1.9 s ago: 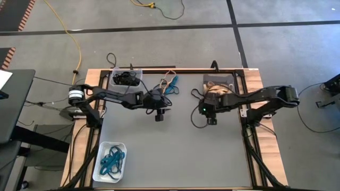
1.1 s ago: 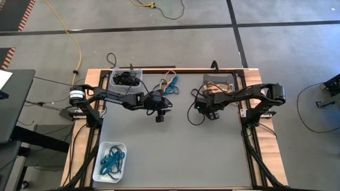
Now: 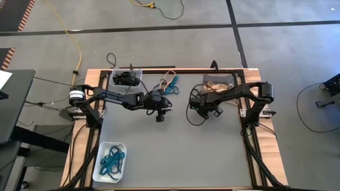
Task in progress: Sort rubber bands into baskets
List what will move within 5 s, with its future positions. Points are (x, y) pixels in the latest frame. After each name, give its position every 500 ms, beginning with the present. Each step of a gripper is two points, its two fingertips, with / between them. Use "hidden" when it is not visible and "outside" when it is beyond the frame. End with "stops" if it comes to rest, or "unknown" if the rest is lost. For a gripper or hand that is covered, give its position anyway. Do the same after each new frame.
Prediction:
black rubber band: (198, 95) (195, 94) (190, 94) (184, 97) (179, 99) (172, 99) (163, 98) (147, 85) hidden hidden hidden
robot's left gripper: (171, 104)/(171, 110) (171, 105)/(171, 110) (169, 101)/(169, 106) (176, 102)/(176, 109) (176, 109)/(175, 118) (177, 107)/(176, 112) (167, 98)/(167, 98) (141, 77)/(141, 77) (133, 75)/(133, 75) (130, 77)/(131, 78) (130, 69)/(135, 74)
robot's right gripper: (211, 106)/(208, 103) (206, 104)/(206, 104) (195, 104)/(195, 103) (184, 105)/(184, 105) (182, 105)/(182, 105) (179, 105)/(179, 104) (187, 104)/(185, 100) (207, 111)/(205, 104) (218, 115)/(219, 108) (220, 112)/(221, 106) (216, 109)/(220, 103)

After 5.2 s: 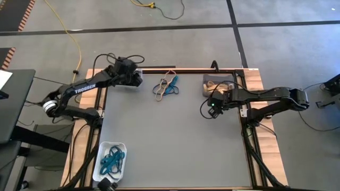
tan rubber band: hidden hidden (218, 95) (218, 93) (214, 88) (211, 85) (212, 84) (213, 82) stops
robot's left gripper: (134, 67)/(139, 72) (151, 74)/(153, 80) (161, 100)/(160, 107) (161, 113)/(158, 121) stops
robot's right gripper: (216, 108)/(220, 104) (218, 108)/(224, 106) (217, 104)/(223, 103) (215, 98)/(220, 98) (211, 98)/(211, 98) (217, 79)/(217, 79) (219, 79)/(223, 78) (219, 80)/(226, 77) (220, 104)/(228, 102) (215, 107)/(222, 107) (217, 106)/(221, 105)

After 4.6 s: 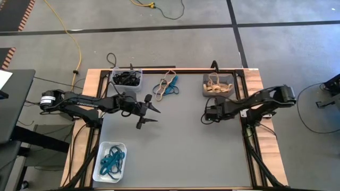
robot's left gripper: (160, 113)/(158, 121) (160, 114)/(158, 121) (160, 114)/(158, 121) (160, 114)/(158, 121) (160, 114)/(158, 121) (160, 111)/(158, 118) (161, 103)/(162, 110) (163, 98)/(165, 104) (159, 95)/(162, 101) (160, 98)/(161, 100) (167, 97)/(167, 97)
robot's right gripper: (214, 108)/(222, 107) (218, 106)/(220, 106) (209, 106)/(209, 106) (211, 86)/(212, 86) (220, 86)/(221, 86) (218, 87)/(226, 84) (207, 88)/(215, 85) (205, 92)/(212, 88) (204, 93)/(211, 89) (204, 93)/(211, 89) (196, 101)/(202, 95)

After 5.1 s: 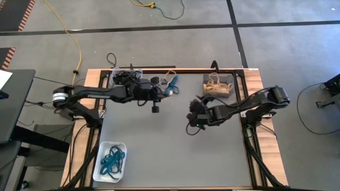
tan rubber band: (168, 93) (171, 97) (171, 97) hidden (212, 84) hidden hidden hidden (217, 85) stops
robot's left gripper: (169, 95)/(169, 95) (170, 100)/(170, 100) (170, 101)/(170, 101) (165, 101)/(164, 107) (165, 111)/(164, 116) (165, 113)/(164, 118) (163, 111)/(162, 116) (162, 95)/(162, 101) (162, 86)/(163, 92) (162, 85)/(163, 91) (161, 86)/(161, 87)
robot's right gripper: (192, 101)/(197, 95) (170, 100)/(174, 93) (171, 94)/(171, 94) (194, 79)/(194, 79) (221, 72)/(221, 72) (217, 81)/(218, 80) (220, 85)/(225, 81) (209, 87)/(216, 82) (188, 97)/(194, 90) stops

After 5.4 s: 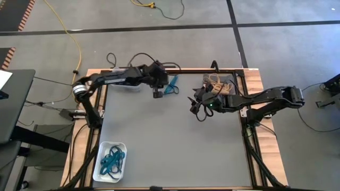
tan rubber band: hidden hidden (173, 99) (175, 98) (194, 88) (210, 82) (212, 84) hidden hidden (215, 83) (215, 83)
robot's left gripper: (165, 84)/(165, 84) (172, 97)/(172, 97) (173, 101)/(173, 101) (172, 102)/(172, 102) (167, 107)/(165, 112) (163, 118)/(161, 122) (163, 119)/(161, 123) (162, 119)/(160, 124) (165, 106)/(164, 111) (161, 91)/(162, 95) (157, 91)/(158, 95)
robot's right gripper: (188, 97)/(193, 90) (177, 97)/(182, 89) (171, 103)/(174, 95) (176, 95)/(176, 95) (195, 81)/(195, 81) (221, 71)/(221, 71) (219, 82)/(219, 82) (208, 85)/(214, 80) (188, 91)/(194, 84) (185, 95)/(190, 88) (184, 93)/(189, 86)

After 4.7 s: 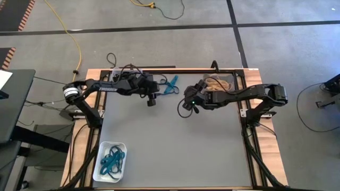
teal rubber band: (164, 89) (164, 89) (164, 89) (164, 89) (164, 89) (164, 89) (164, 90) (164, 90) (149, 100) (119, 124) (111, 143)
robot's left gripper: (159, 90)/(160, 95) (157, 90)/(158, 95) (158, 91)/(159, 95) (159, 93)/(159, 93) (154, 91)/(154, 91) (155, 91)/(155, 96) (156, 93)/(156, 95) (154, 102)/(154, 102) (144, 99)/(144, 99) (118, 116)/(118, 116) (106, 141)/(106, 141)
robot's right gripper: (185, 94)/(191, 87) (183, 93)/(188, 86) (183, 93)/(188, 86) (183, 94)/(188, 86) (182, 94)/(187, 86) (182, 94)/(187, 87) (183, 95)/(188, 88) (183, 96)/(188, 88) (183, 95)/(188, 88) (181, 99)/(186, 92) (181, 103)/(185, 95)

